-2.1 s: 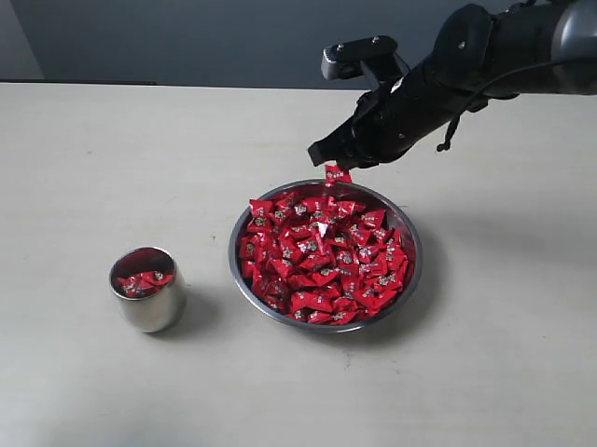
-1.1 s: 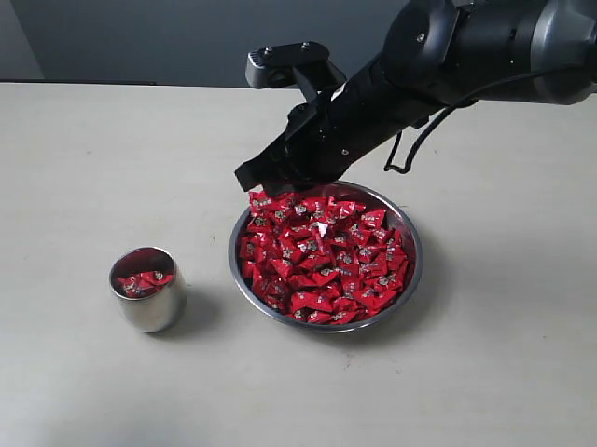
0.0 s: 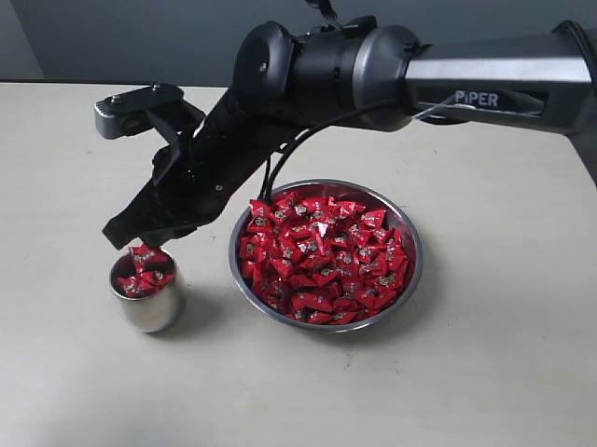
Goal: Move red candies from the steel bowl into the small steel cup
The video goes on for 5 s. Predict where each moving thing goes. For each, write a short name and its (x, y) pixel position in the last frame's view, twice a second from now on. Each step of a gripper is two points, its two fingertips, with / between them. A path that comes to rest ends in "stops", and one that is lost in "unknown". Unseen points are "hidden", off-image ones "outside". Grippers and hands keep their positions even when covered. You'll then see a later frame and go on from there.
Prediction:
red wrapped candy: (145, 258) (144, 260) (157, 264) stops
robot's right gripper: (144, 241)/(144, 241) (141, 243)/(141, 243) (129, 251)/(158, 231) (136, 242)/(159, 225) (210, 167)/(214, 164) (313, 122)/(313, 122) (352, 181)/(352, 181) (353, 196)/(353, 196) (346, 196)/(346, 196) (349, 210)/(349, 210) (340, 203)/(340, 202)

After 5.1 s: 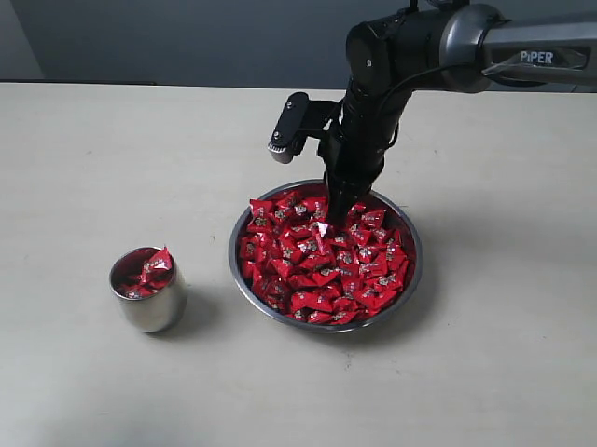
red wrapped candy: (348, 210) (348, 210) (349, 213) (350, 215) (349, 218) (348, 221) (344, 212) (342, 192) (304, 178) (256, 169) (197, 203)
robot's right gripper: (338, 206)/(341, 198) (331, 204)/(337, 186) (325, 223)/(331, 205) (332, 227)/(337, 208) (337, 229)/(342, 211) (339, 226)/(343, 215) (338, 206)/(343, 195) (342, 189)/(348, 178) (306, 181)/(315, 172) (243, 165)/(252, 154) (180, 202)/(189, 191)

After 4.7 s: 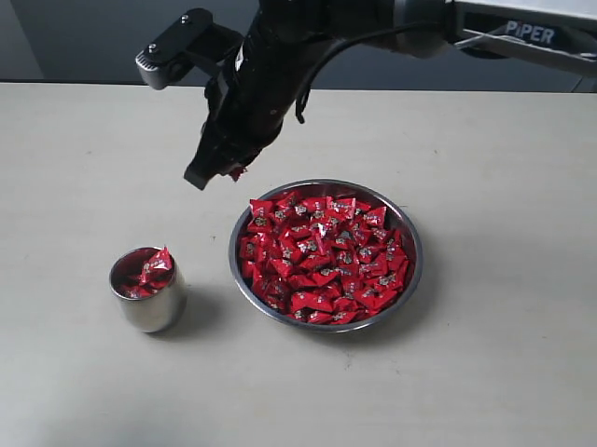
red wrapped candy: (230, 170) (175, 224) (145, 254) (141, 267) stops
robot's right gripper: (218, 169)/(227, 158) (161, 223)/(170, 211) (126, 251)/(136, 237) (122, 270)/(132, 256) (115, 274)/(134, 246) (116, 276)/(135, 249) (124, 238)/(142, 209) (268, 142)/(273, 137) (327, 164)/(327, 164) (329, 183)/(329, 183) (320, 174)/(320, 174)

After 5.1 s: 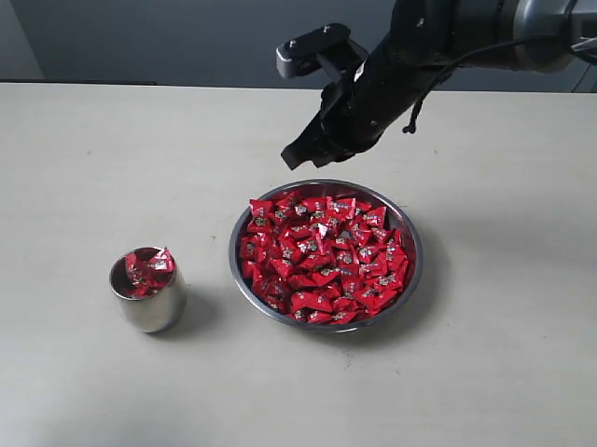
robot's right gripper: (315, 160)/(315, 160) (351, 122)/(351, 122) (367, 105)/(367, 105) (401, 80)/(401, 80) (501, 7)/(501, 7) (530, 30)/(530, 30) outside outside outside outside outside

